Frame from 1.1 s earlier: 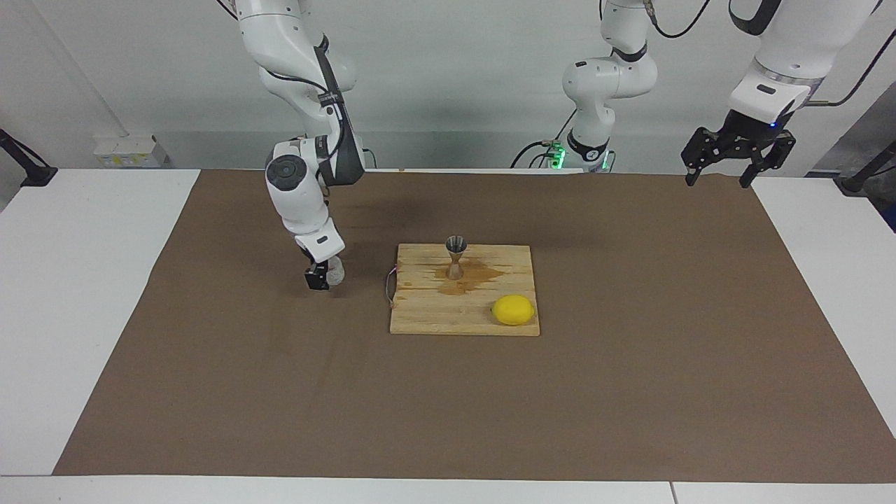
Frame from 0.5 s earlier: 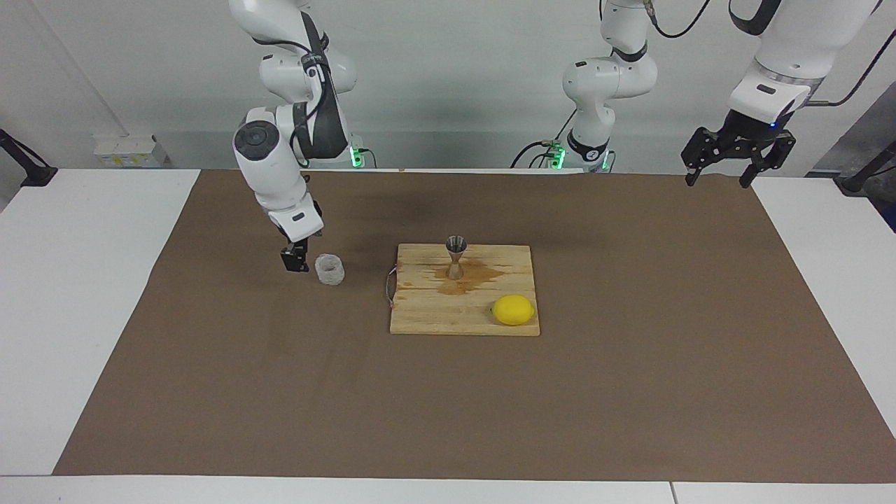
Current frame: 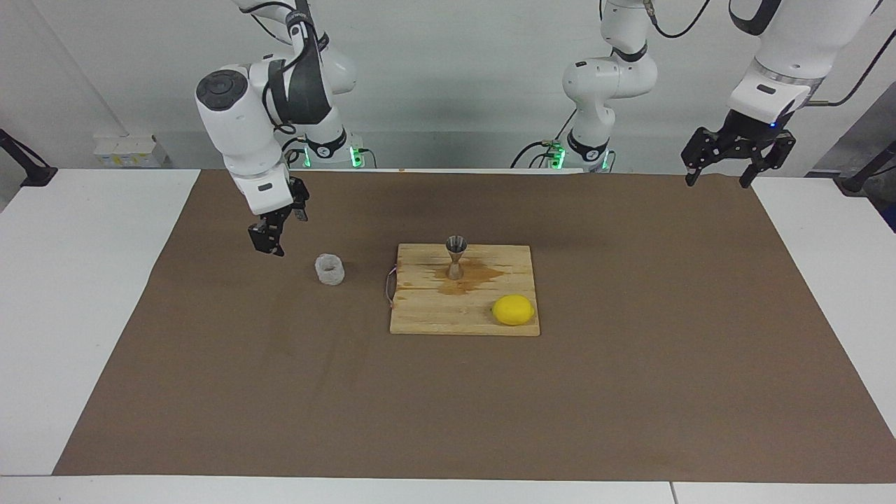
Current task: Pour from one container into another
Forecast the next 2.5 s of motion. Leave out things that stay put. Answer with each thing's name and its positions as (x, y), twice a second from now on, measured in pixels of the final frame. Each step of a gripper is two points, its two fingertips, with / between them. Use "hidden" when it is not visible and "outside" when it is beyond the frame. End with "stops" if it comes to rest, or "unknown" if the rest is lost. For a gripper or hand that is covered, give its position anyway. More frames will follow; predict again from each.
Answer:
robot's right gripper: (262, 245)/(297, 217) (246, 229)/(296, 214) (238, 199)/(288, 203) stops

